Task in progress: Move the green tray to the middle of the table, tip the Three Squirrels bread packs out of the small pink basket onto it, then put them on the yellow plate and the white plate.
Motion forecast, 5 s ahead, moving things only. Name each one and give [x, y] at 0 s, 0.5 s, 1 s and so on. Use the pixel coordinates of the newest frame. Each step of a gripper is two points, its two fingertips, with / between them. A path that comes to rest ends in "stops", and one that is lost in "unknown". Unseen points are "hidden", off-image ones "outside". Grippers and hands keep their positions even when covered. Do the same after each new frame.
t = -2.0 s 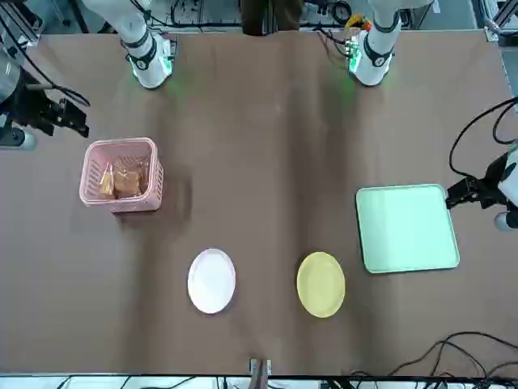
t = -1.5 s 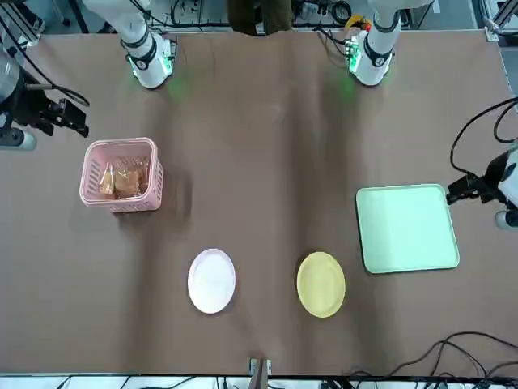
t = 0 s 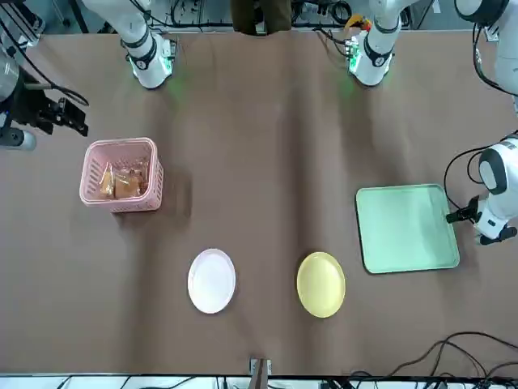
green tray: [407, 228] [413, 227] [410, 229] [377, 225] [316, 205] [256, 185] [253, 189] stops
left gripper: [86, 137]/[88, 128] [86, 137]/[88, 128] [86, 136]/[88, 127] [86, 136]/[88, 127] [87, 136]/[89, 127] [87, 136]/[90, 127] [108, 148]/[112, 139] [137, 151]/[141, 141] [149, 155]/[155, 149] [159, 161]/[167, 158] [159, 169]/[169, 166]
right gripper: [448, 223]/[446, 216] [450, 220]/[447, 215] [445, 218]/[442, 213] [411, 209]/[409, 204] [352, 192]/[351, 188] [294, 176]/[293, 171] [299, 195]/[297, 188] [361, 230]/[359, 220] [402, 225]/[399, 215] [438, 220]/[435, 210] [449, 215]/[447, 205]

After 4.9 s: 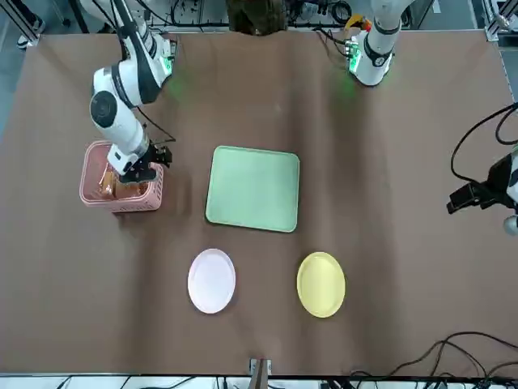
small pink basket: [121, 175] [121, 175] [122, 175] [122, 176] [118, 177] [142, 183] [186, 186] [230, 177] [253, 173] [265, 166] [275, 163]
wrapped bread pack: [107, 182] [107, 182] [107, 183] [108, 183] [101, 186] [125, 196] [172, 198] [220, 185] [242, 181] hidden hidden
wrapped bread pack: [127, 183] [127, 183] [127, 184] [128, 184] hidden [148, 192] [185, 186] [227, 173] [247, 170] hidden hidden
left gripper: [159, 169]/[170, 165] [156, 172]/[168, 169] [157, 170]/[165, 168] [157, 168]/[163, 167] [152, 167]/[158, 166] [171, 166]/[176, 164] [209, 163]/[214, 160] [248, 155]/[253, 152] [265, 155]/[269, 151] [270, 149]/[273, 145] [274, 146]/[276, 142]
right gripper: [449, 215]/[447, 205] [450, 215]/[448, 205] [452, 212]/[450, 202] [454, 210]/[452, 200] [455, 209]/[452, 199] [455, 209]/[452, 199] [450, 199]/[447, 190] [450, 191]/[447, 182] stops

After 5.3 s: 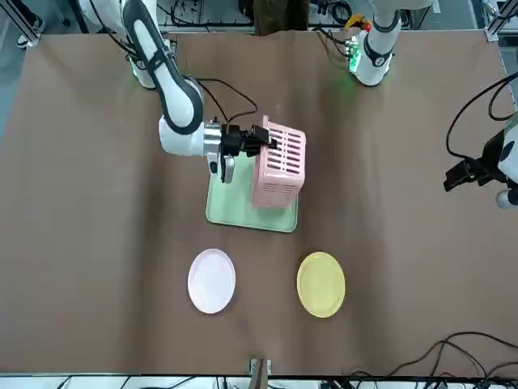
small pink basket: [278, 164] [280, 164] [283, 165] [287, 162] [289, 161] [288, 163] [284, 166] [277, 168] [270, 171] [266, 166] [263, 160]
wrapped bread pack: hidden hidden hidden hidden [255, 196] [252, 197] [251, 198] [248, 199] [245, 201] [239, 201] [233, 200]
left gripper: [275, 147]/[278, 143] [277, 146]/[279, 143] [278, 147]/[281, 143] [280, 142]/[283, 139] [281, 140]/[284, 137] [280, 142]/[283, 140] [276, 146]/[278, 144] [267, 150]/[268, 148] [257, 155]/[259, 152] [253, 147]/[255, 144] [249, 139]/[250, 136]

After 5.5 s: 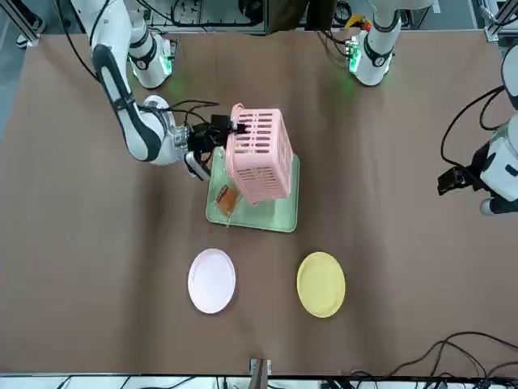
small pink basket: [259, 155] [267, 160] [274, 165] [277, 168] [257, 181] [214, 180] [166, 177] [116, 175] [113, 175] [111, 174] [109, 174]
left gripper: [244, 130]/[246, 127] [249, 135]/[251, 132] [254, 139]/[256, 136] [258, 143]/[259, 140] [245, 156]/[246, 152] [205, 155]/[207, 152] [167, 160]/[170, 156] [130, 168]/[134, 164] stops
right gripper: [440, 196]/[438, 186] [439, 196]/[437, 187] [436, 197]/[433, 188] [425, 204]/[422, 192] [405, 211]/[403, 198] [359, 196]/[357, 184] [319, 195]/[319, 183] [282, 198]/[285, 186] [279, 198]/[286, 192] [275, 198]/[287, 198] [273, 199]/[289, 204]

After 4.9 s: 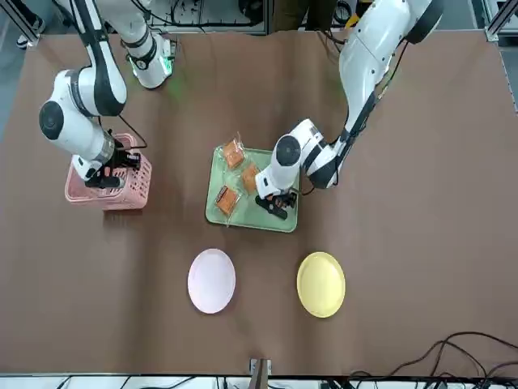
wrapped bread pack: [278, 199] hidden hidden hidden hidden hidden hidden [285, 214] stops
left gripper: [135, 168]/[141, 165] [116, 166]/[121, 161] [97, 165]/[102, 156] [82, 154]/[86, 145] [72, 143]/[74, 134] stops
right gripper: [272, 198]/[288, 203] [276, 205]/[292, 210] [279, 212]/[296, 217] [278, 214]/[296, 217] [275, 211]/[293, 213] [263, 195]/[282, 197] [252, 180]/[271, 182] [243, 168]/[263, 169] [245, 173]/[263, 169] [247, 179]/[264, 170] [250, 183]/[265, 173]

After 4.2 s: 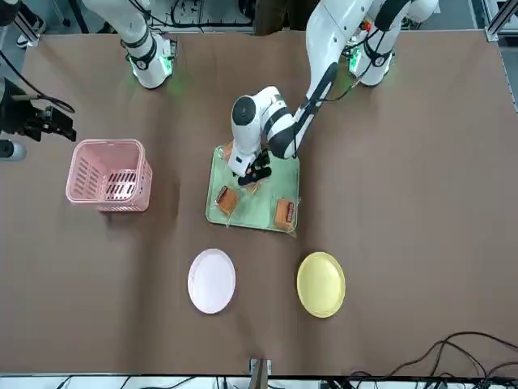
wrapped bread pack: [252, 179] hidden hidden hidden [272, 183] [272, 171] [278, 167] [286, 166] [289, 169] hidden [288, 170]
right gripper: [245, 176]/[263, 169] [248, 181]/[264, 170] [251, 185]/[266, 175] [254, 189]/[269, 181] [262, 187]/[277, 182] [264, 175]/[279, 172] [270, 170]/[285, 168] [277, 168]/[292, 165] [280, 171]/[298, 167] [285, 175]/[304, 170] [275, 169]/[295, 164]

